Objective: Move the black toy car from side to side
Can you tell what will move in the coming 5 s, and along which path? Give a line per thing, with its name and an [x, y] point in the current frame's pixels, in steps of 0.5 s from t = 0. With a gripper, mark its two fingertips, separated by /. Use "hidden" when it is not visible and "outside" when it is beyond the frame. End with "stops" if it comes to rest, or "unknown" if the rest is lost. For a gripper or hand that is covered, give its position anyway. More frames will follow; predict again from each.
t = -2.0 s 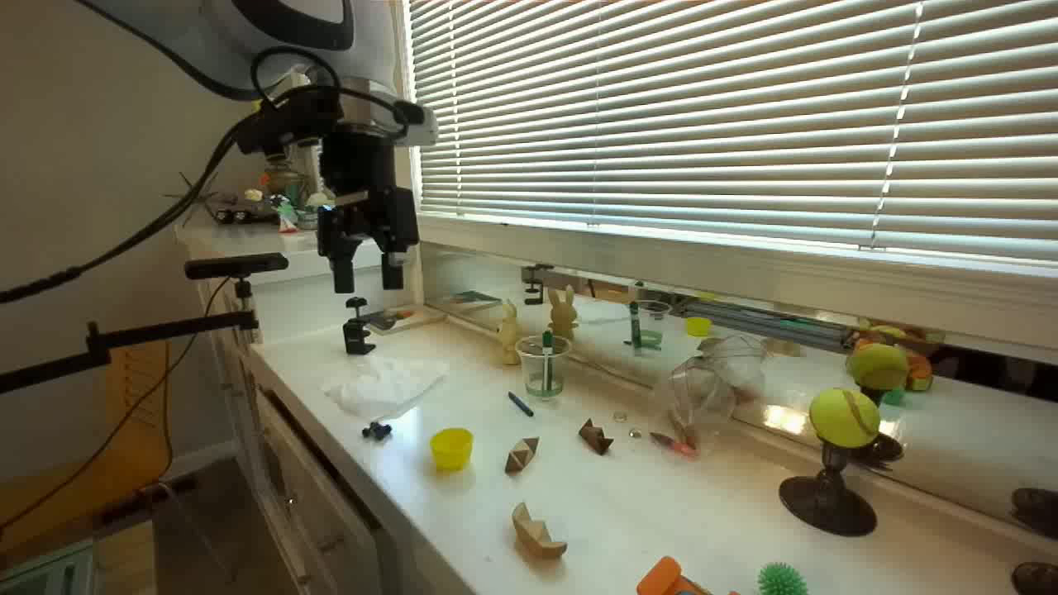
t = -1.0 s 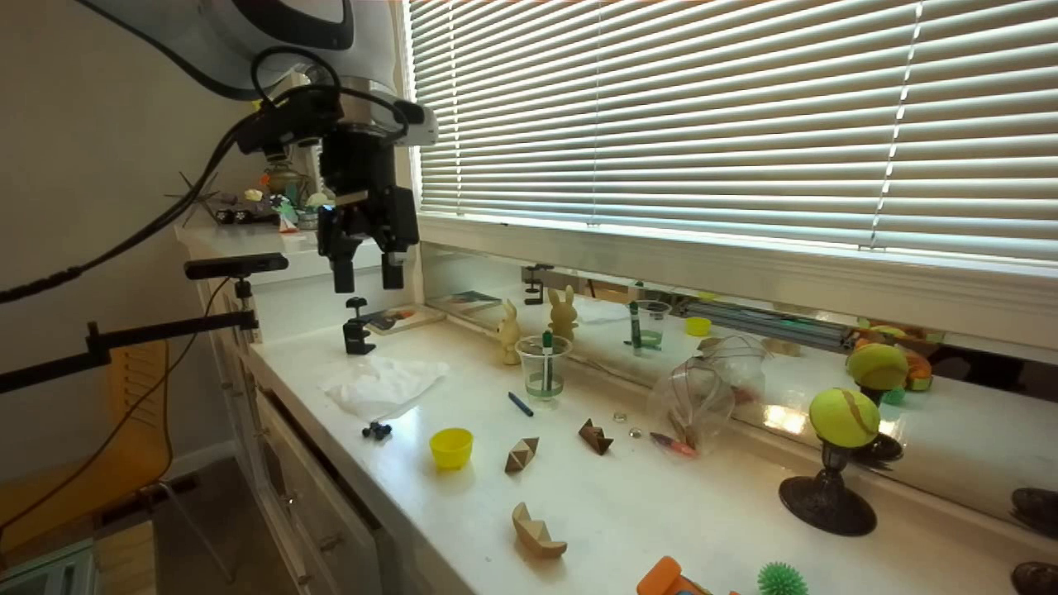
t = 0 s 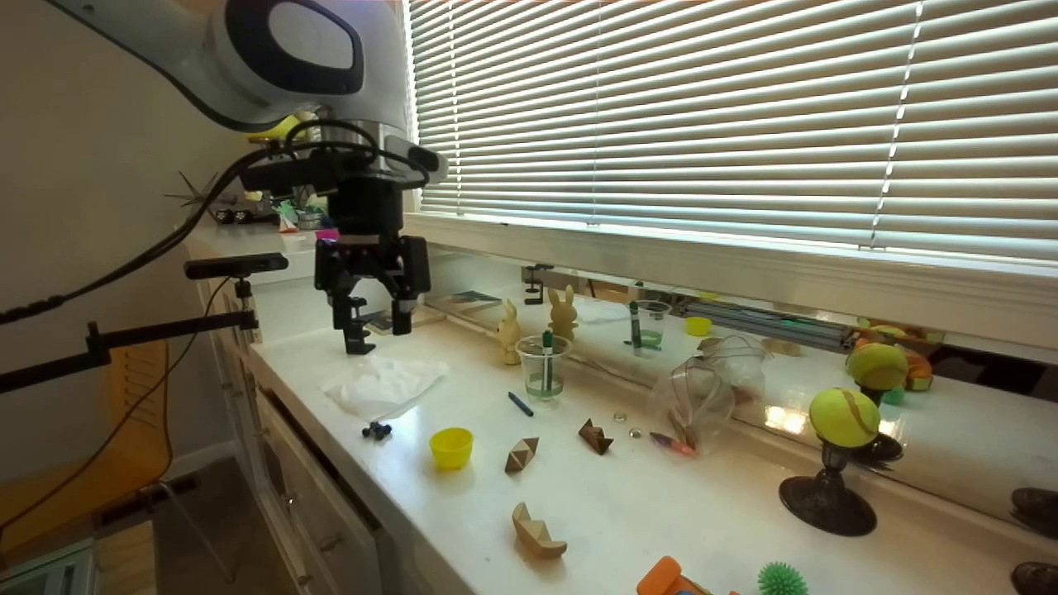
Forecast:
gripper: [401, 333]/[347, 329] [422, 323]/[363, 323] [417, 326]/[351, 329] [409, 334]/[340, 338] [395, 334]/[328, 348] [358, 351]/[299, 375] stops

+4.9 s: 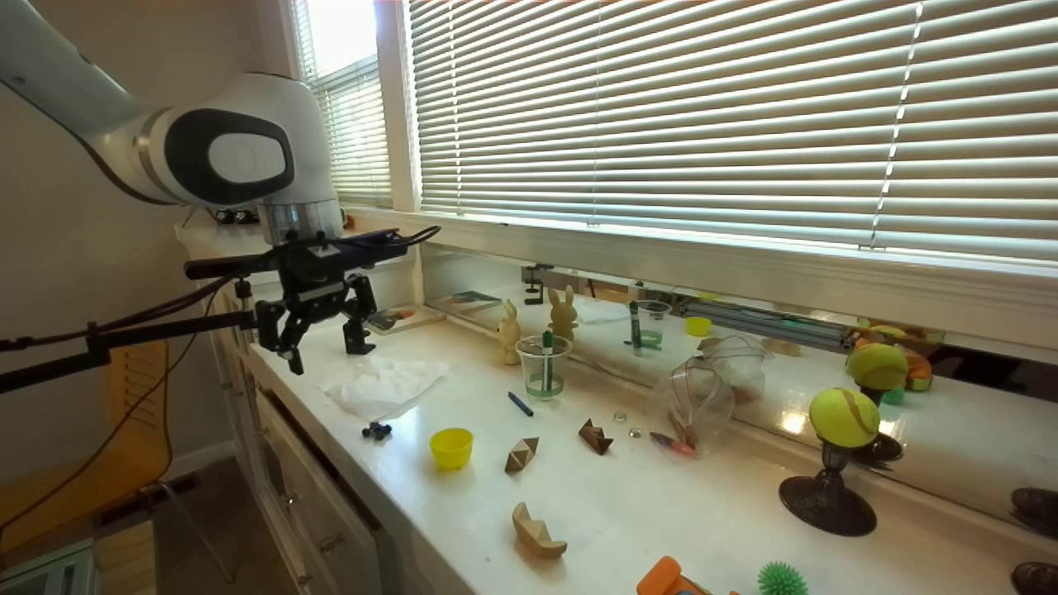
gripper: [358, 346]/[301, 371] [358, 346]/[301, 371] [358, 346]/[301, 371] [358, 346]/[301, 371] [358, 346]/[301, 371] [358, 346]/[301, 371] [359, 346]/[302, 371] [378, 346]/[325, 373] [377, 365]/[330, 392] [377, 396]/[332, 423] [395, 394]/[355, 423]

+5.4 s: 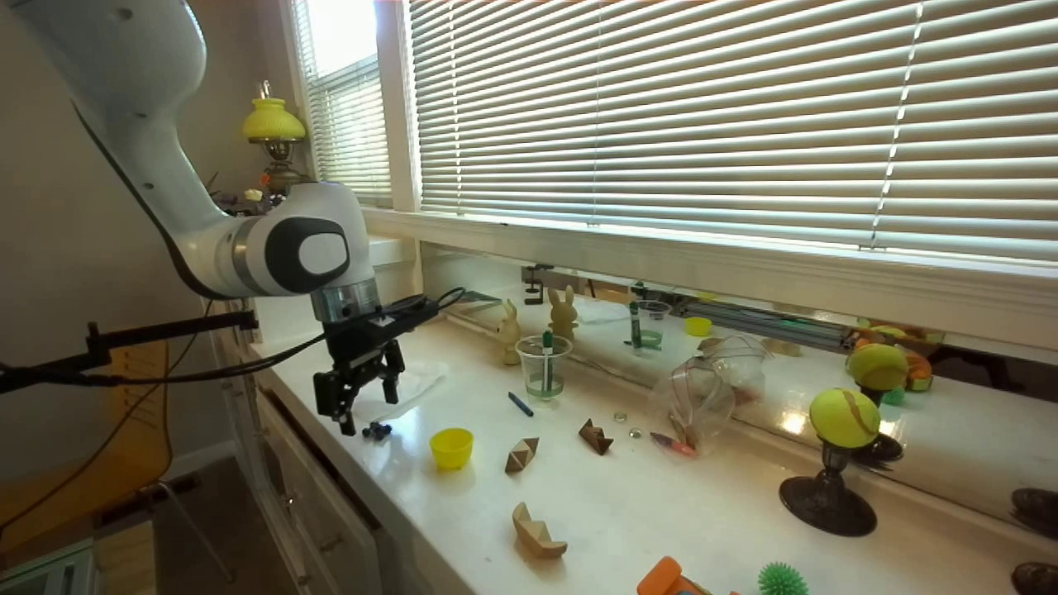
black toy car: [377, 431] [377, 431] [377, 431] [377, 431] [383, 433] [388, 435] [397, 441] [411, 452] [413, 453] [403, 445] [402, 440]
gripper: [391, 403]/[351, 432] [390, 415]/[362, 437] [385, 423]/[375, 431] [384, 424]/[377, 430] [387, 424]/[380, 430] [397, 427]/[389, 433] [404, 434]/[395, 439] [419, 448]/[408, 452] [421, 450]/[410, 453] [410, 441]/[399, 445] [397, 431]/[387, 435]

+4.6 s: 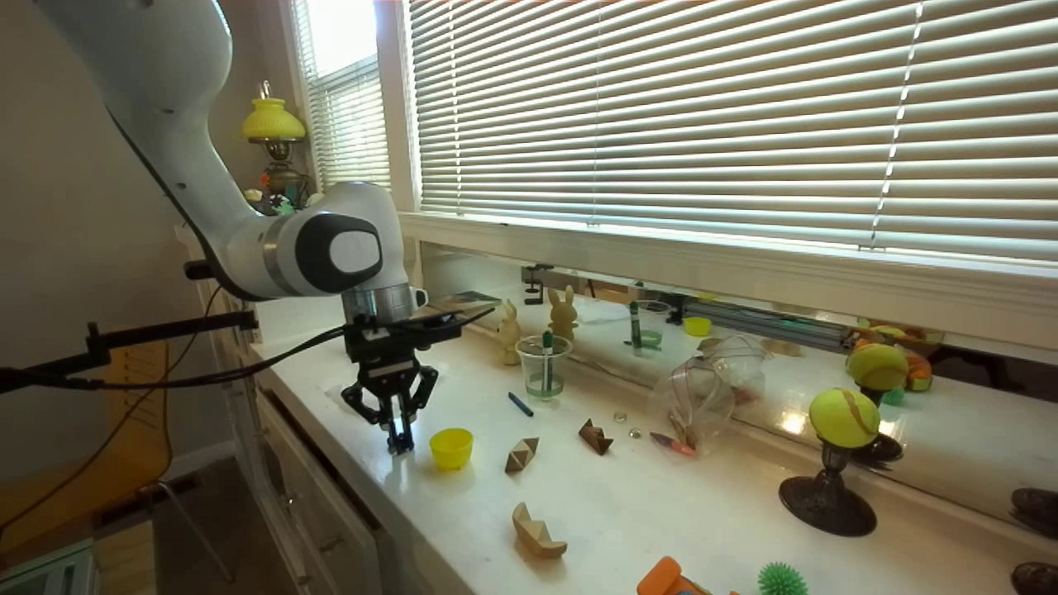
gripper: [407, 439]/[396, 442] [396, 428]/[386, 432] [401, 414]/[391, 417] [416, 438]/[405, 441] [408, 448]/[397, 451] [401, 440]/[390, 443] [401, 434]/[390, 438] [405, 430]/[389, 436] [418, 422]/[373, 439] [423, 417]/[367, 437] [424, 401]/[362, 412]

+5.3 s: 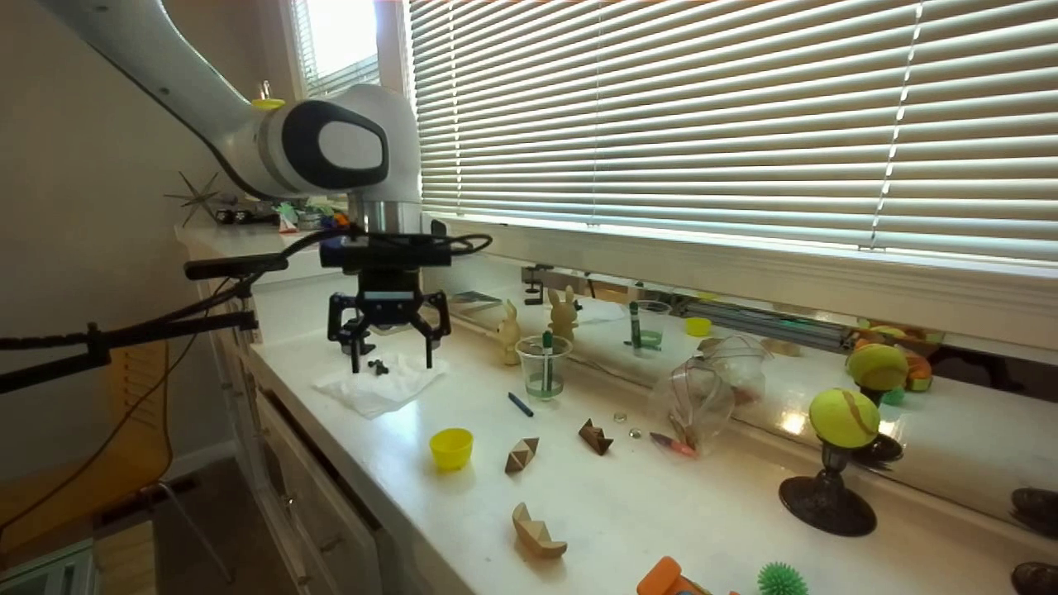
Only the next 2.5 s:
gripper: [427, 368]/[361, 373] [426, 333]/[355, 335] [419, 348]/[355, 342] [417, 337]/[368, 323] [419, 335]/[381, 319] [416, 337]/[379, 321]

